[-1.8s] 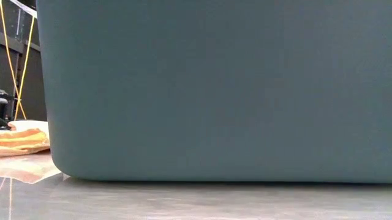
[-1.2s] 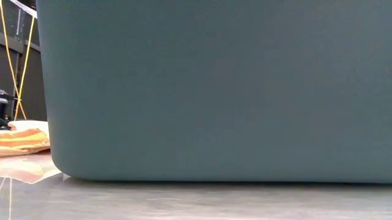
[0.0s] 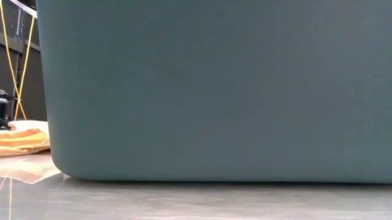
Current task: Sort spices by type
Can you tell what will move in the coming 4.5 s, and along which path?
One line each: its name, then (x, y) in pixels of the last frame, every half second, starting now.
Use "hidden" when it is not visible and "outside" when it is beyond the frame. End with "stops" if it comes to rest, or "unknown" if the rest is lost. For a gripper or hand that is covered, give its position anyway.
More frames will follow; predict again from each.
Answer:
gray plastic bin: (217, 90) (217, 90) (217, 90) (219, 90) (227, 89) (233, 88) (235, 88) stops

